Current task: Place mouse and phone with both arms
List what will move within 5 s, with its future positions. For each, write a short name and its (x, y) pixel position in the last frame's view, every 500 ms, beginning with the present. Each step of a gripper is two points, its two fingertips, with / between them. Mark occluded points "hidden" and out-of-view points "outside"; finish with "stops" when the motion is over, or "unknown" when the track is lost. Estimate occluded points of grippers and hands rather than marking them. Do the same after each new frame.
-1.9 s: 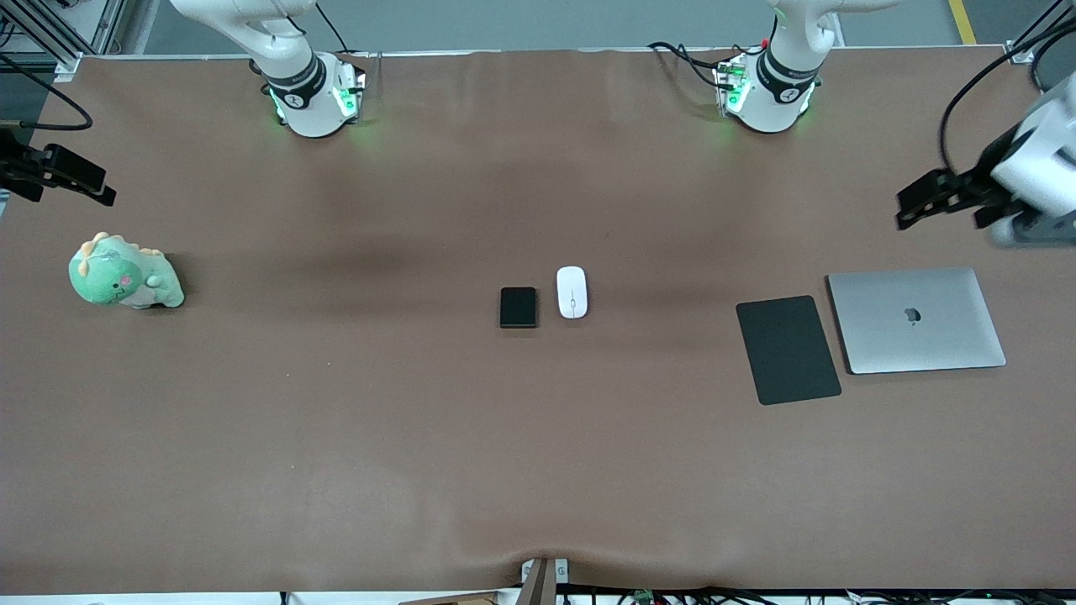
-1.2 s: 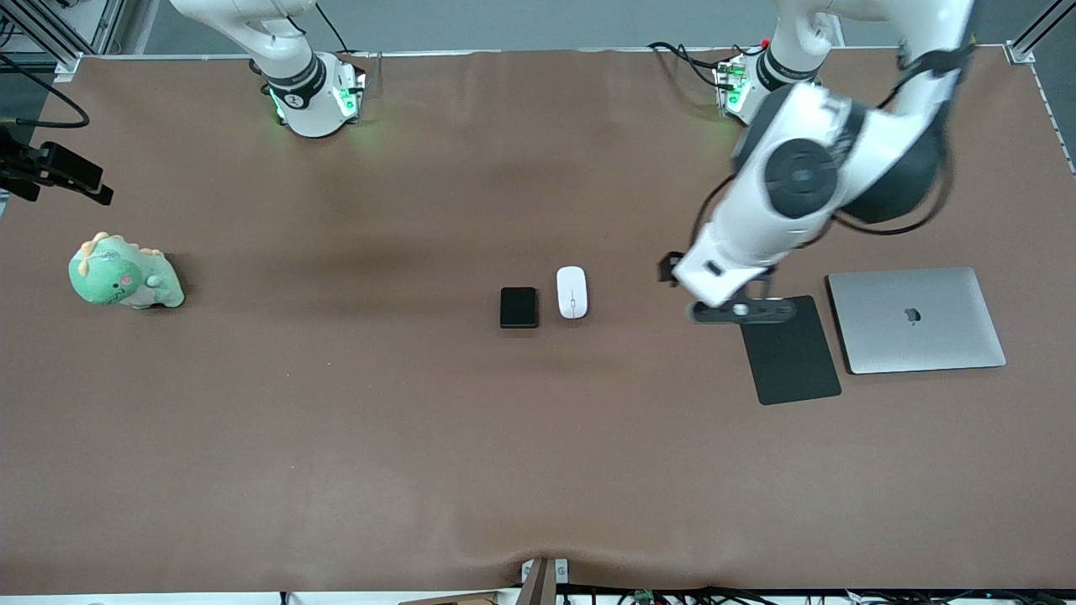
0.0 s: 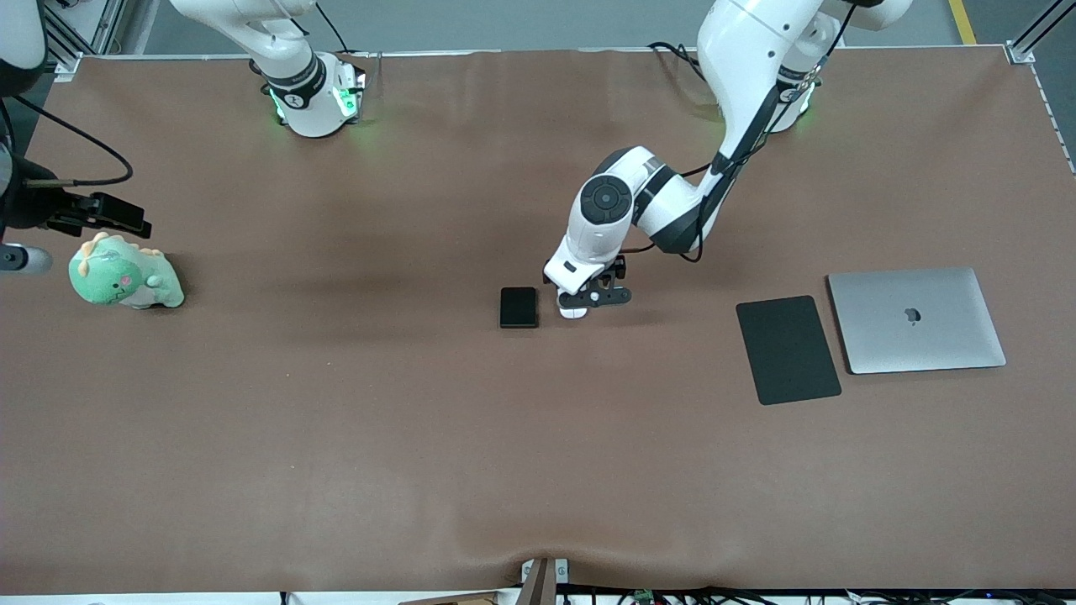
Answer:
white computer mouse: (572, 291) (572, 291) (573, 292) (592, 312) (663, 340) (762, 368) (828, 368) (825, 371) (818, 364) (814, 358) (812, 358)
robot's left gripper: (558, 284)/(602, 281) (556, 281)/(597, 278) (555, 285)/(593, 282) (562, 298)/(589, 295) (634, 335)/(664, 328) (745, 363)/(776, 356) (815, 364)/(843, 360) (810, 367)/(837, 366) (802, 357)/(830, 356) (795, 352)/(829, 351) (815, 363)/(863, 362)
robot's right gripper: (85, 231)/(149, 232) (123, 250)/(183, 250) (163, 266)/(217, 264) (210, 286)/(263, 280) (271, 293)/(323, 289) (353, 297)/(405, 295) (393, 300)/(443, 297) (444, 303)/(491, 302) (470, 303)/(514, 303) (482, 303)/(524, 303) (494, 305)/(536, 304)

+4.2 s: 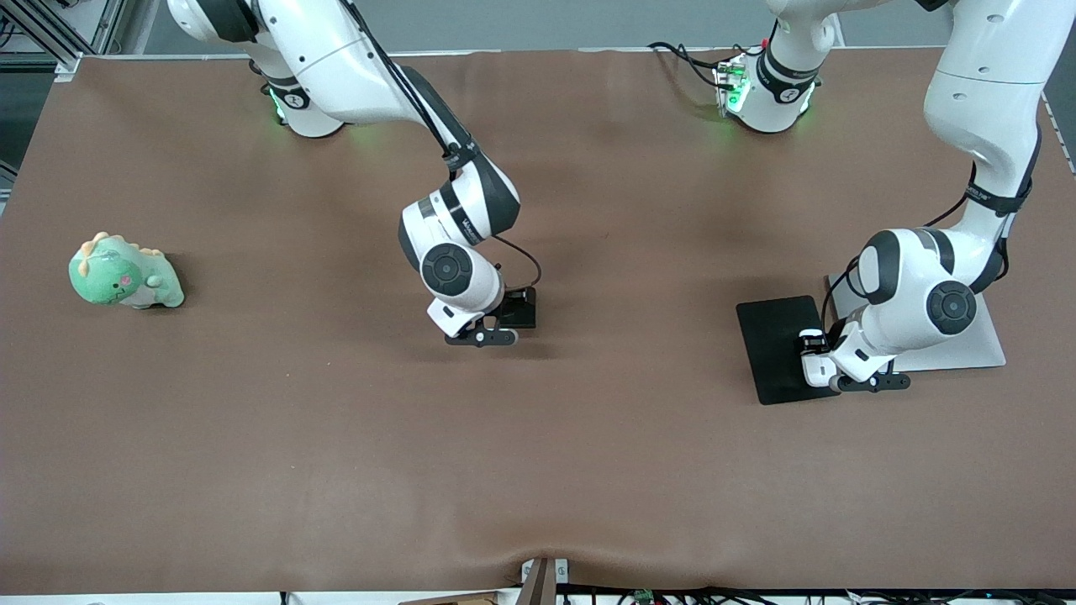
small black phone: (518, 306) (518, 306) (518, 306) (518, 306) (506, 313) (448, 323) (377, 325) (320, 323) (263, 321) (234, 306) (236, 294)
robot's left gripper: (800, 352)/(827, 351) (790, 356)/(834, 356) (860, 357)/(914, 355) (945, 319)/(1016, 316) (959, 257)/(1038, 256) (939, 219)/(1017, 218) (945, 220)/(1023, 218) (951, 221)/(1028, 218) (950, 222)/(1027, 219) (947, 222)/(1023, 219) (944, 217)/(1019, 215)
robot's right gripper: (480, 301)/(523, 301) (486, 303)/(528, 302) (501, 301)/(542, 299) (506, 302)/(542, 300) (499, 301)/(534, 300) (432, 310)/(469, 318) (354, 313)/(391, 322) (302, 316)/(339, 322) (248, 314)/(283, 317) (216, 297)/(250, 298) (220, 287)/(253, 288)

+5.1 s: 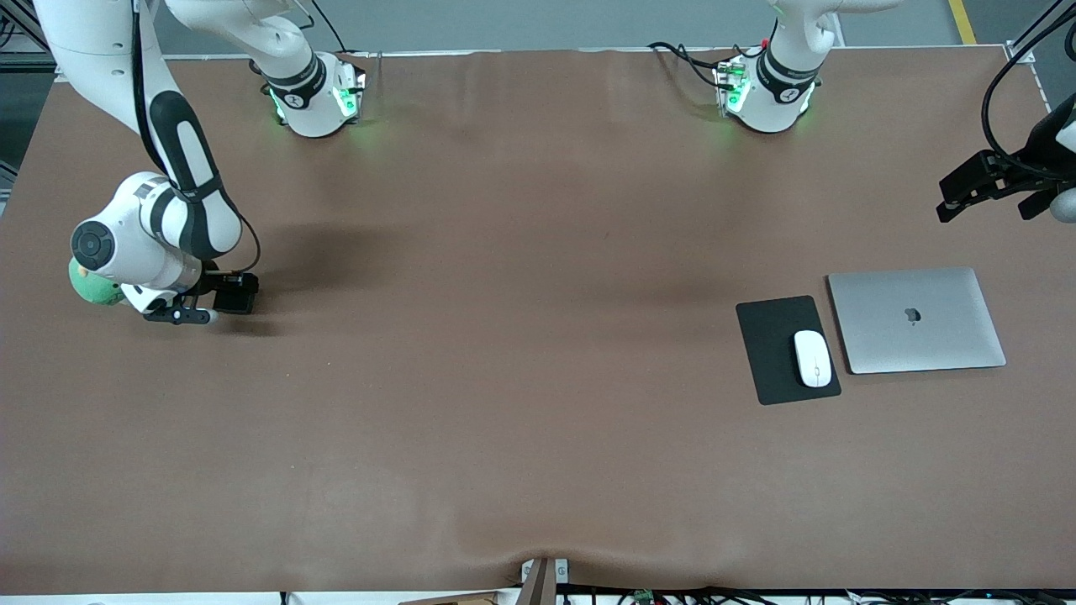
robot's right gripper: (221, 285)/(254, 287) (223, 283)/(262, 286) (221, 301)/(261, 300) (186, 329)/(231, 324) (146, 334)/(198, 325) (91, 333)/(150, 323) (39, 307)/(100, 294) (28, 248)/(103, 239) (28, 189)/(101, 186) stops

